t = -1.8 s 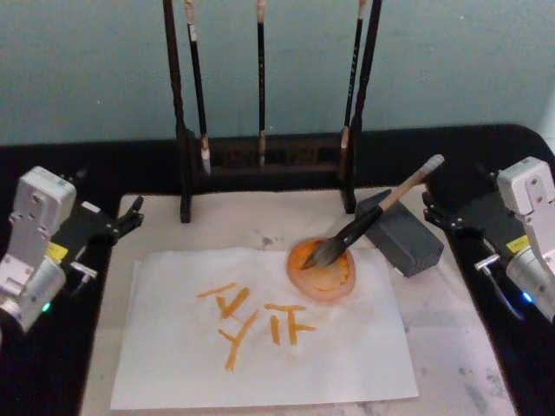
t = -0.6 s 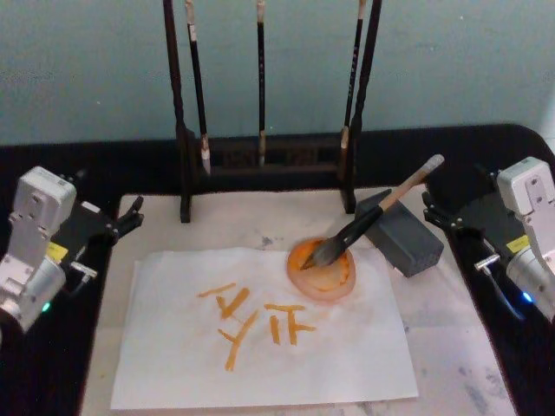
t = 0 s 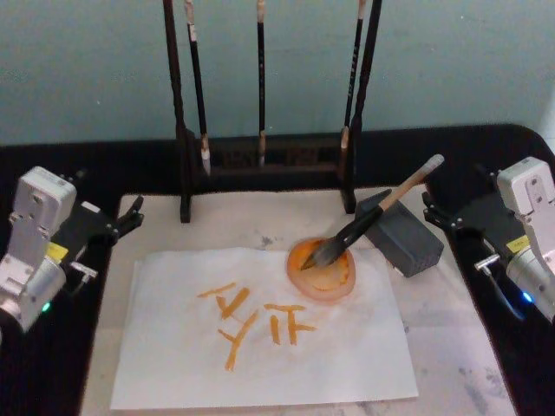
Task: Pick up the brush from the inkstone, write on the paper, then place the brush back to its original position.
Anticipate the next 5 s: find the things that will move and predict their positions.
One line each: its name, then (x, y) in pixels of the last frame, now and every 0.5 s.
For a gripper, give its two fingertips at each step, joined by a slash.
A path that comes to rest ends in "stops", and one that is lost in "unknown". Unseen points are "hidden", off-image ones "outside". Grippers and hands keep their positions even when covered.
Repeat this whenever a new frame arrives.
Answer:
robot's right gripper: (425, 193)/(475, 164) (422, 192)/(472, 164) (424, 184)/(470, 173) (424, 181)/(459, 192) (415, 167)/(443, 189) (404, 161)/(430, 186) (401, 153)/(425, 179) (399, 149)/(419, 177) (398, 150)/(418, 179) stops

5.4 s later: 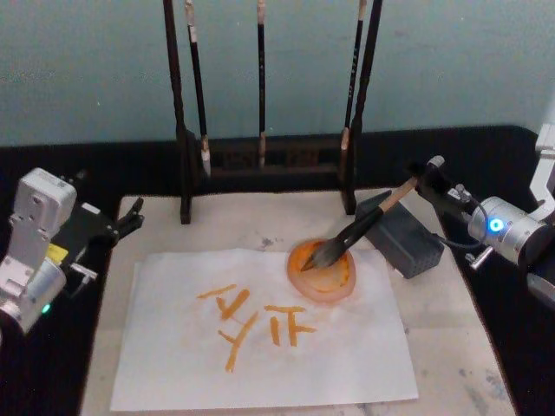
large calligraphy brush with wooden handle: (369, 216) (370, 215) (370, 212) (368, 195) (367, 183) (356, 187) (343, 198) (323, 233) (303, 269) (291, 278) (283, 274)
robot's right gripper: (402, 160)/(411, 172) (406, 164)/(410, 169) (406, 162)/(409, 167) (405, 137)/(409, 141) (390, 115)/(396, 117) (363, 115)/(369, 112) (339, 135)/(344, 128) (315, 171)/(320, 162) (289, 214)/(293, 203) (273, 229)/(277, 218) (265, 222)/(270, 212)

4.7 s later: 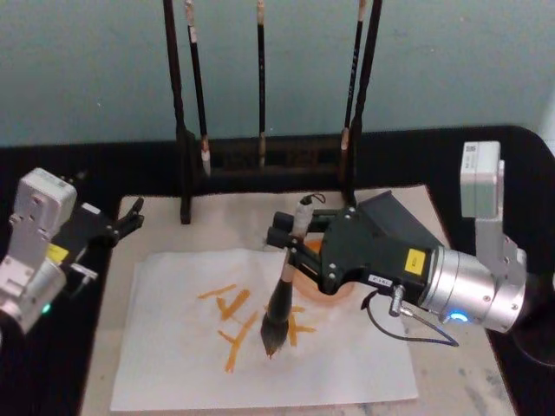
large calligraphy brush with wooden handle: (287, 279) (280, 271) (278, 276) (289, 275) (302, 277) (315, 280) (328, 280) (339, 279) (348, 275) (349, 255) (352, 215)
robot's right gripper: (270, 226)/(274, 215) (262, 223)/(267, 213) (260, 227)/(265, 217) (272, 228)/(277, 218) (283, 231)/(287, 221) (300, 229)/(305, 219) (314, 229)/(319, 219) (326, 228)/(331, 219) (336, 225)/(341, 215) (338, 206)/(343, 196) (350, 151)/(356, 143)

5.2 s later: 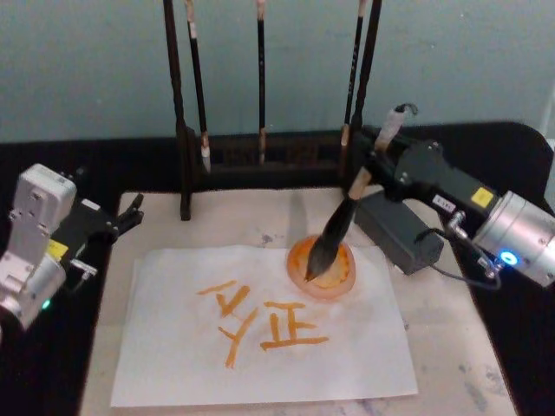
large calligraphy brush with wooden handle: (354, 196) (364, 181) (376, 182) (372, 193) (368, 203) (369, 208) (371, 211) (374, 214) (375, 215) (375, 216) (376, 219)
robot's right gripper: (358, 133)/(364, 128) (387, 115)/(392, 115) (405, 122)/(410, 124) (403, 135)/(408, 139) (400, 144)/(405, 148) (402, 149)/(407, 153) (405, 153)/(410, 157) (411, 159)/(415, 163) (412, 162)/(416, 166) (406, 157)/(418, 169) (401, 150)/(424, 175)

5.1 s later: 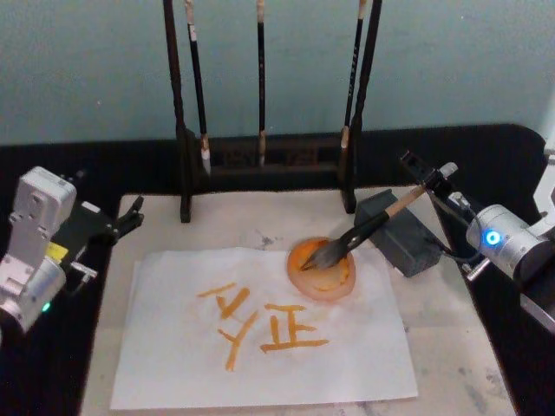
robot's right gripper: (400, 149)/(425, 176) (400, 150)/(425, 176) (411, 159)/(434, 185) (417, 169)/(441, 196) (422, 179)/(446, 206) (433, 190)/(457, 216) (400, 173)/(439, 172) (352, 197)/(399, 166) (350, 202)/(397, 168) stops

